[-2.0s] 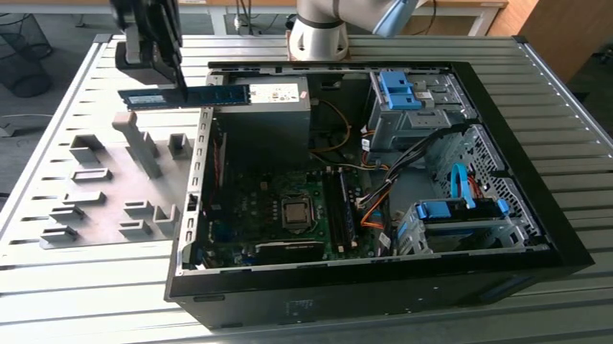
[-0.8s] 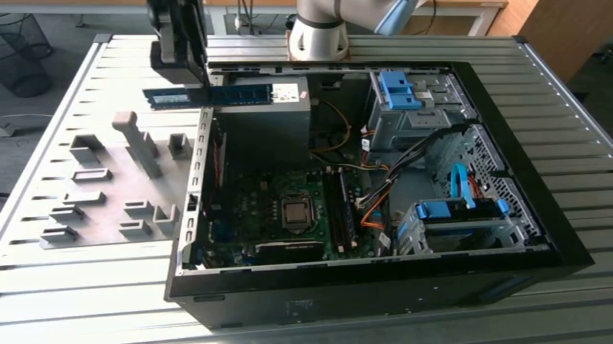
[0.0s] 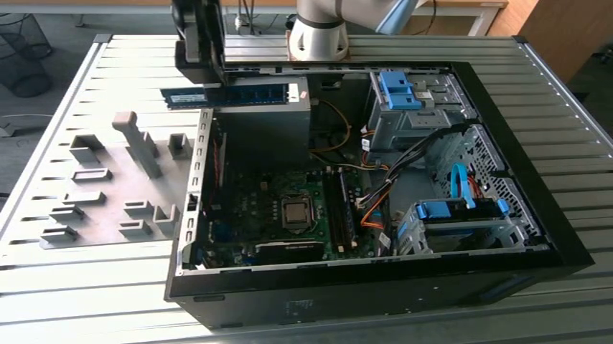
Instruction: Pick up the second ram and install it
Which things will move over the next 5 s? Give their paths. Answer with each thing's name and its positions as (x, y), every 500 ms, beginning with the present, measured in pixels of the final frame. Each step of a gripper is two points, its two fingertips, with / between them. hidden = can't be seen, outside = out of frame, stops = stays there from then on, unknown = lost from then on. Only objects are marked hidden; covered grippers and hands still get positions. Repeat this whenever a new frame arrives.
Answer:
blue RAM stick: (225, 96) (236, 95) (246, 95) (257, 95) (267, 95) (279, 95) (290, 95) (298, 95) stops
gripper: (218, 104)/(218, 107) (228, 104)/(228, 106) (238, 104)/(238, 106) (249, 103)/(249, 106) (260, 103)/(260, 105) (272, 102)/(272, 105) (283, 102)/(283, 104) (289, 102)/(289, 104) stops

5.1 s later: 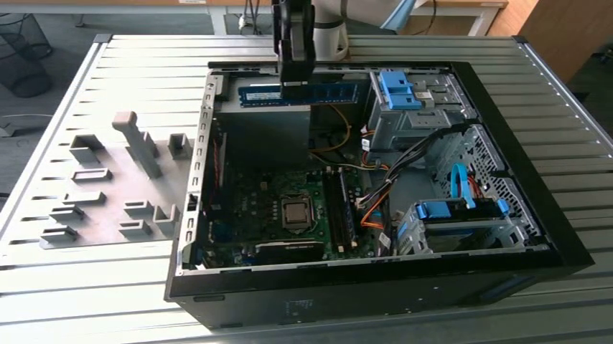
blue RAM stick: (298, 95) (299, 96) (299, 97) (300, 98) (300, 100) (301, 101) (301, 102) (302, 104) (302, 107) stops

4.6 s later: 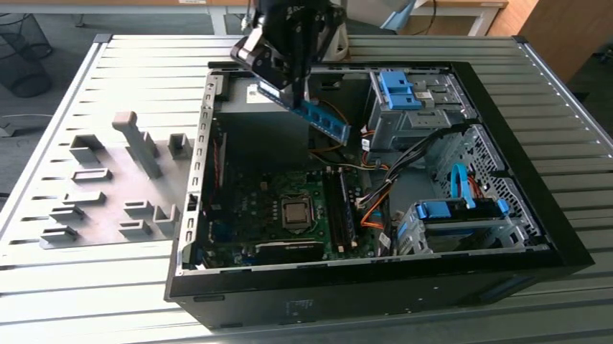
blue RAM stick: (302, 110) (301, 112) (301, 113) (300, 115) (299, 116) (299, 117) (298, 119) stops

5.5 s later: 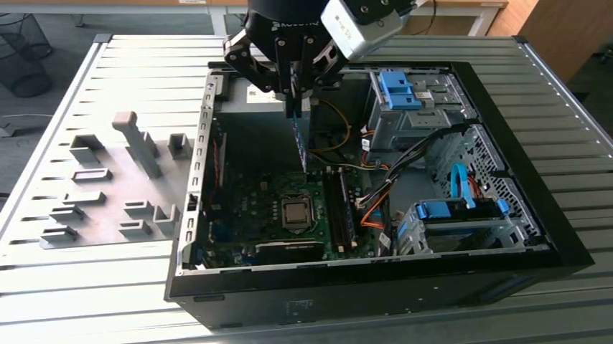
blue RAM stick: (296, 121) (298, 122) (300, 123) (302, 123) (308, 124) (312, 126) (312, 128) stops
gripper: (294, 119)/(291, 120) (294, 119)/(291, 120) (294, 120)/(291, 120) (301, 121)/(298, 121) (309, 123)/(305, 123) (310, 124)/(307, 124) (310, 127)/(307, 127) stops

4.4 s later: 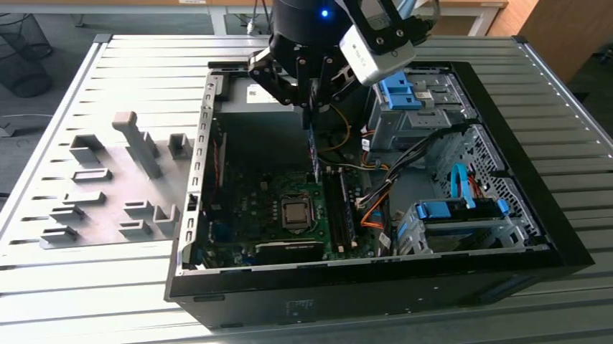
blue RAM stick: (312, 132) (312, 132) (313, 134) (314, 140) (315, 147) (317, 153) (318, 156) stops
gripper: (310, 130)/(307, 130) (310, 130)/(307, 130) (310, 132)/(307, 132) (312, 136)/(309, 137) (313, 142)/(310, 143) (316, 149)/(313, 149) stops

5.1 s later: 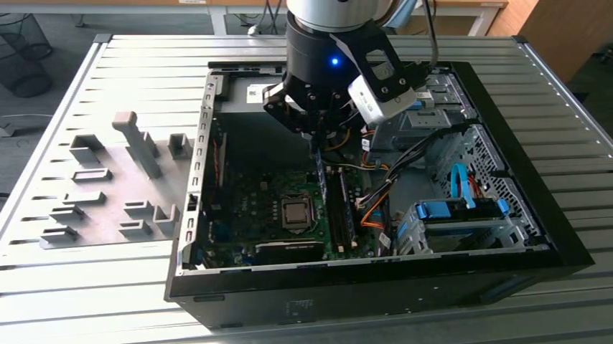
blue RAM stick: (319, 158) (319, 158) (320, 163) (321, 171) (325, 175) (329, 180) (332, 184) (336, 188) (335, 193) (335, 196) (336, 198)
gripper: (318, 153)/(315, 153) (318, 153)/(315, 153) (318, 157)/(315, 157) (320, 161)/(317, 162) (326, 165)/(323, 165) (330, 169)/(327, 169) (334, 172)/(331, 172) (335, 176)/(332, 176) (334, 179)/(332, 179) stops

